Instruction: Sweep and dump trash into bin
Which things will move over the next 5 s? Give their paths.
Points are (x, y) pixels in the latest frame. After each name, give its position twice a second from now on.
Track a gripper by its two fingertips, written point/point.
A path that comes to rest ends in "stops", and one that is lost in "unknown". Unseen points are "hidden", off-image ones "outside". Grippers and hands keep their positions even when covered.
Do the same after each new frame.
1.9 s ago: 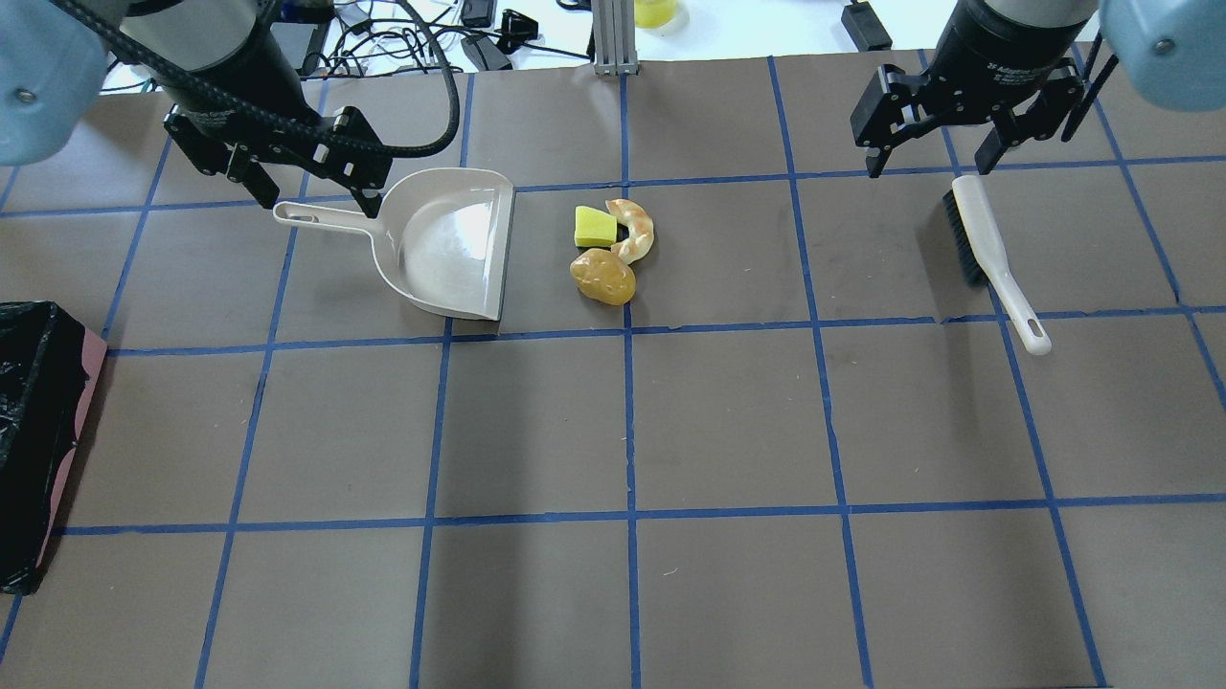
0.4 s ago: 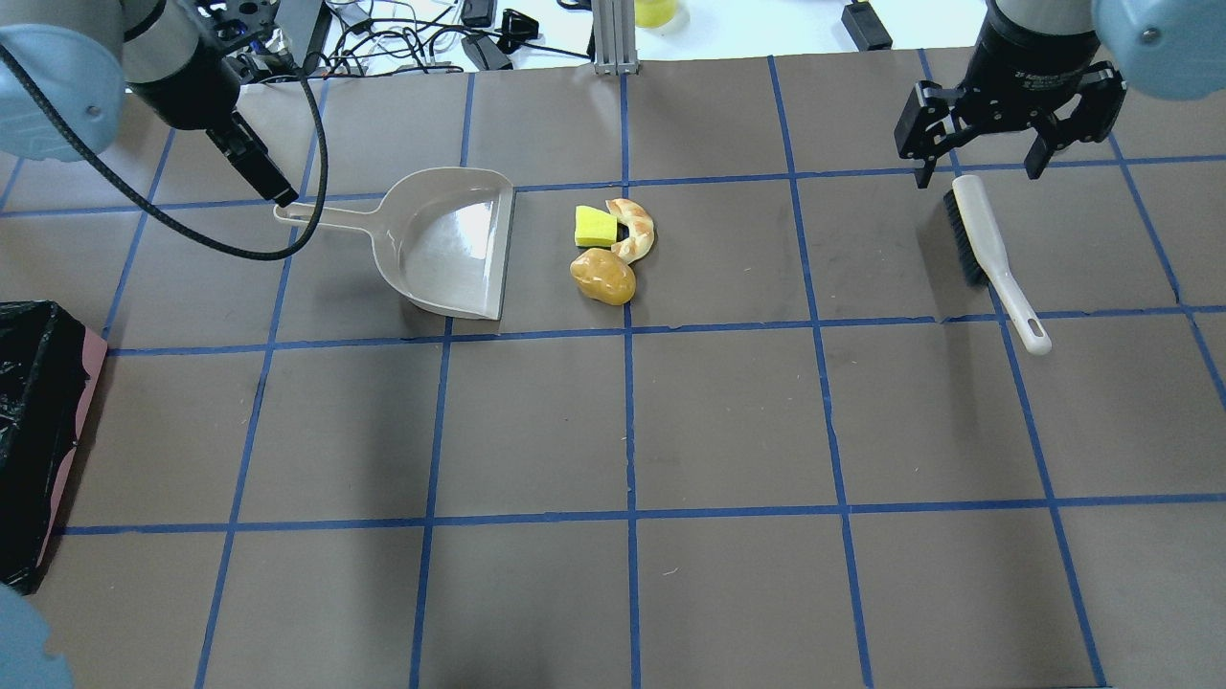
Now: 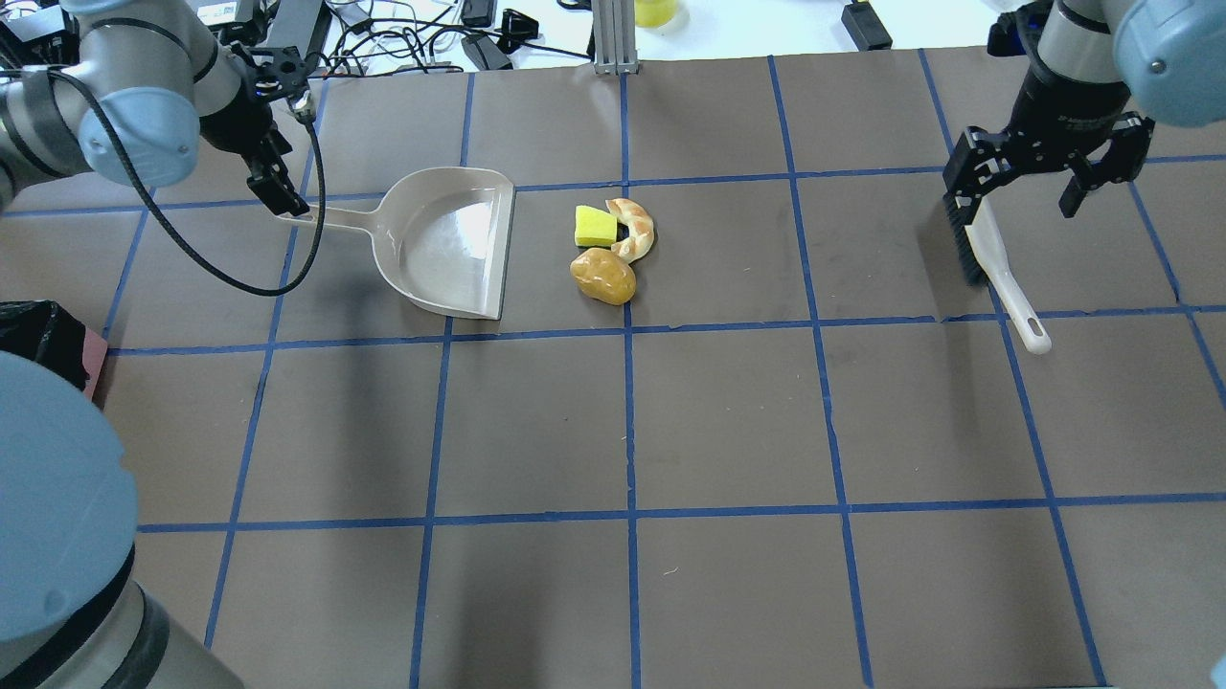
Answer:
white hand brush with black bristles: (990, 253) (990, 253) (990, 253) (990, 253) (991, 252) (995, 248) (971, 235) (947, 222) (838, 237) (717, 255) (632, 261)
robot's left gripper: (287, 159)/(303, 214) (331, 197)/(334, 246) (335, 216)/(335, 263) (327, 217)/(324, 265) (333, 216)/(325, 259) (335, 216)/(326, 255) (333, 223)/(327, 250) (322, 230)/(319, 248) (342, 226)/(340, 244) stops
robot's right gripper: (965, 216)/(1059, 210) (999, 271)/(1082, 263) (984, 317)/(1059, 312) (990, 326)/(1059, 321) (999, 329)/(1059, 326) (1016, 328)/(1038, 327) (1017, 312)/(1039, 311) (921, 300)/(944, 300) (777, 327)/(800, 328) (679, 347)/(701, 349) (620, 352)/(640, 355)

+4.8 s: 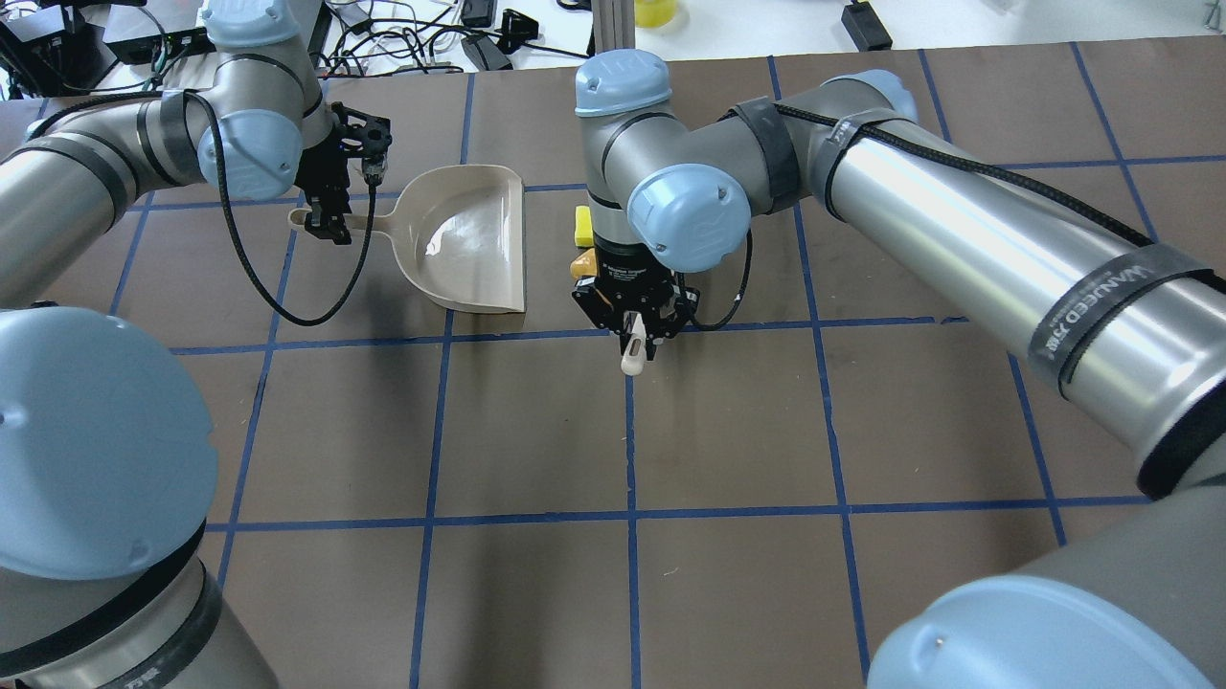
white hand brush with black bristles: (642, 264) (613, 255) (583, 245) (523, 236) (493, 230) (501, 222) (516, 213) (572, 286) (587, 346) (565, 348) (543, 322)
yellow sponge piece: (596, 228) (570, 221) (546, 214) hidden hidden hidden hidden (498, 195) hidden hidden hidden
golden-brown bread roll: (603, 278) hidden hidden (542, 295) (544, 291) (544, 291) (544, 291) hidden hidden hidden hidden
robot's right gripper: (633, 351)/(653, 355) (604, 345)/(624, 348) (566, 326)/(585, 329) (506, 314)/(525, 319) (450, 304)/(468, 313) (431, 293)/(449, 304) (487, 290)/(507, 299) (555, 352)/(577, 356) (550, 429)/(571, 434) (524, 422)/(544, 429) (511, 395)/(531, 400)

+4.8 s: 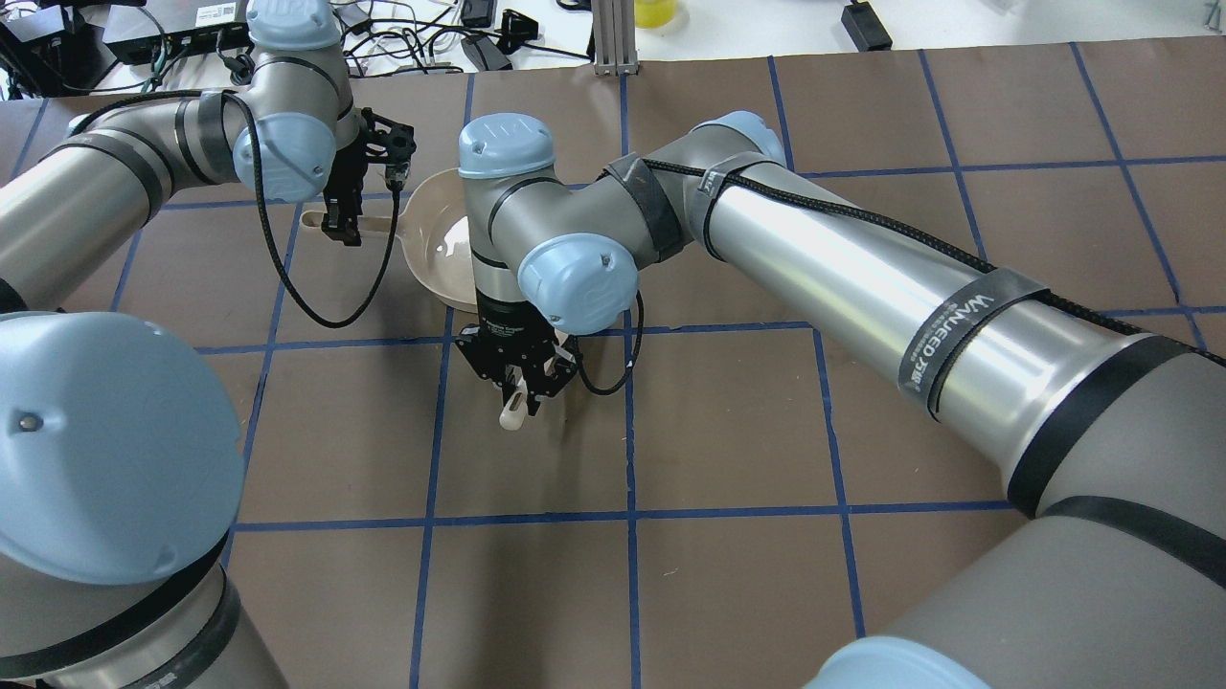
beige dustpan: (450, 235) (452, 235) (453, 235) (455, 236) (457, 237) (458, 237) (446, 225) (430, 208) (414, 191) (265, 219) (117, 247)
white hand brush with black bristles: (550, 331) (530, 306) (511, 281) (495, 262) (491, 262) (519, 255) (656, 239) (826, 221) (996, 203) (996, 213) (996, 224)
yellow sponge piece: hidden hidden hidden hidden hidden hidden hidden hidden (444, 144) (286, 174) (128, 205)
curved croissant: hidden hidden hidden hidden hidden hidden hidden hidden (462, 159) (303, 192) (145, 225)
golden-brown bread roll: hidden hidden hidden (452, 268) (452, 268) (457, 269) (443, 260) (424, 247) (404, 234) hidden hidden
robot's left gripper: (356, 229)/(354, 247) (359, 229)/(357, 247) (360, 229)/(357, 248) (360, 230)/(357, 248) (364, 231)/(361, 249) (365, 232)/(362, 250) (369, 231)/(366, 249) (358, 219)/(357, 238) (308, 207)/(306, 226) (200, 216)/(192, 237) (27, 236)/(14, 258)
robot's right gripper: (515, 407)/(535, 413) (498, 368)/(518, 372) (485, 347)/(505, 350) (469, 343)/(489, 346) (469, 349)/(490, 352) (519, 346)/(541, 346) (684, 327)/(708, 326) (931, 290)/(954, 288) (1025, 278)/(1047, 276) (1022, 284)/(1044, 283) (1017, 293)/(1038, 292)

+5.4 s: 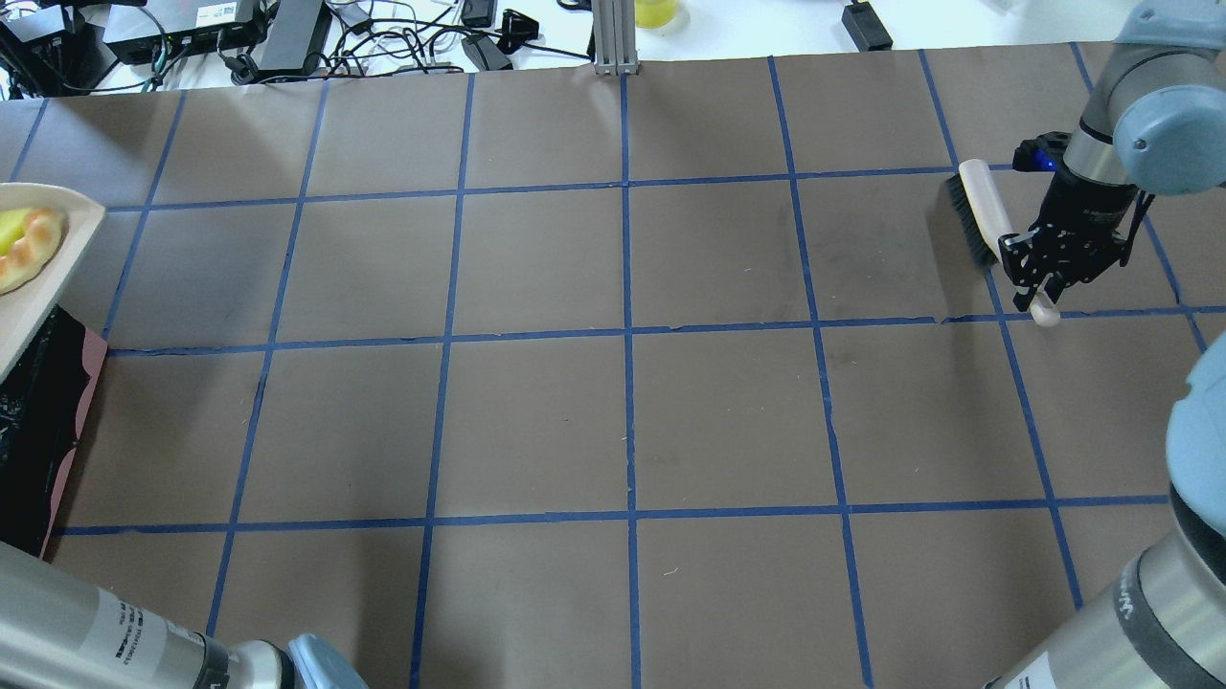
robot's right gripper: (1022, 304)/(1043, 304) (1021, 304)/(1043, 304) (1007, 299)/(1060, 298) (1002, 287)/(1066, 285) (1035, 213)/(1113, 210) (1093, 150)/(1189, 147) (1039, 129)/(1138, 128) (880, 160)/(973, 163) (862, 168)/(950, 166) (855, 137)/(961, 131) (853, 140)/(961, 134)

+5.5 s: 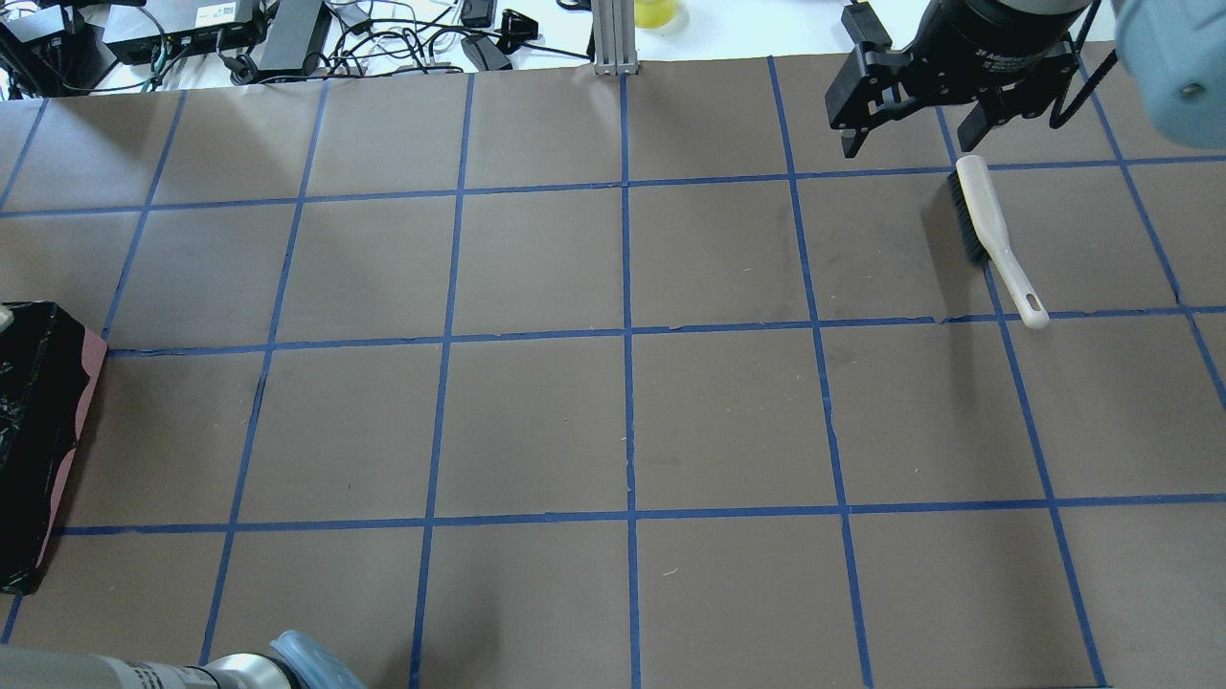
beige dustpan: hidden hidden (162, 190) (318, 196) (409, 218) (433, 232) (436, 233) stops
robot's left gripper: outside outside (38, 162)/(28, 187) (238, 179)/(231, 200) (309, 204)/(302, 223) (333, 218)/(327, 236) (338, 217)/(333, 237) (342, 198)/(332, 234) (356, 144)/(355, 185) (333, 132)/(357, 176) (289, 147)/(360, 179)

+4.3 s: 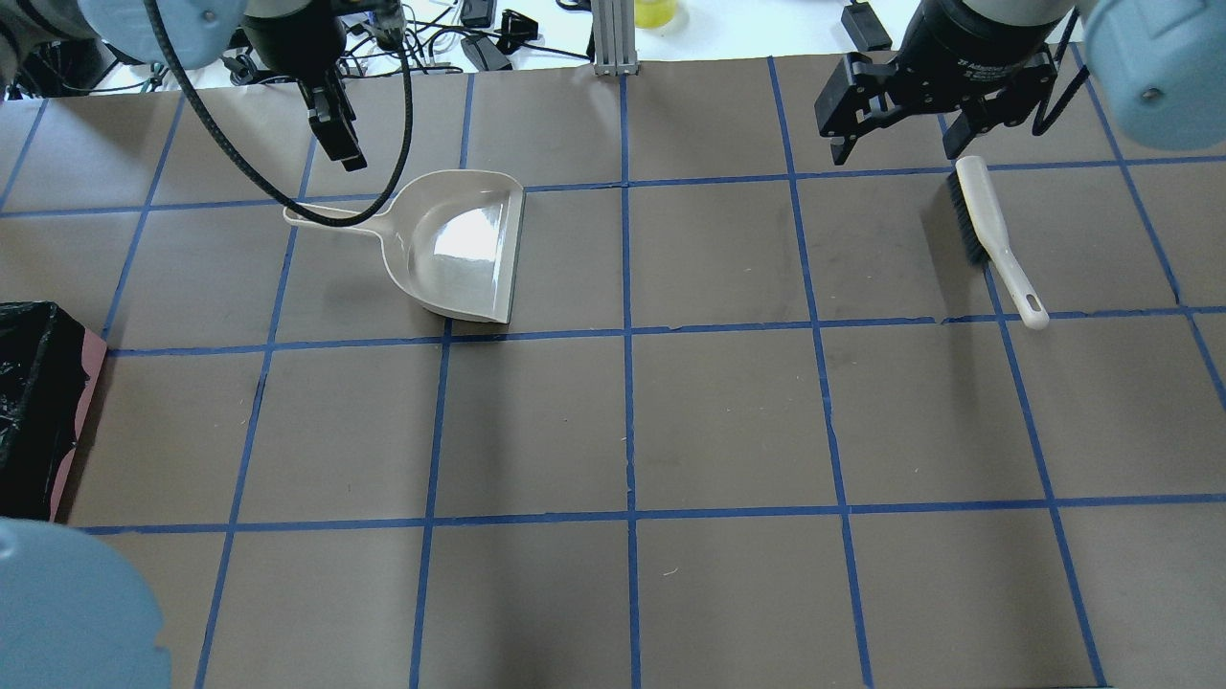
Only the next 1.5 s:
robot's left gripper: (348, 128)/(359, 171) (310, 143)/(359, 183) (271, 160)/(360, 176) (255, 179)/(352, 175)

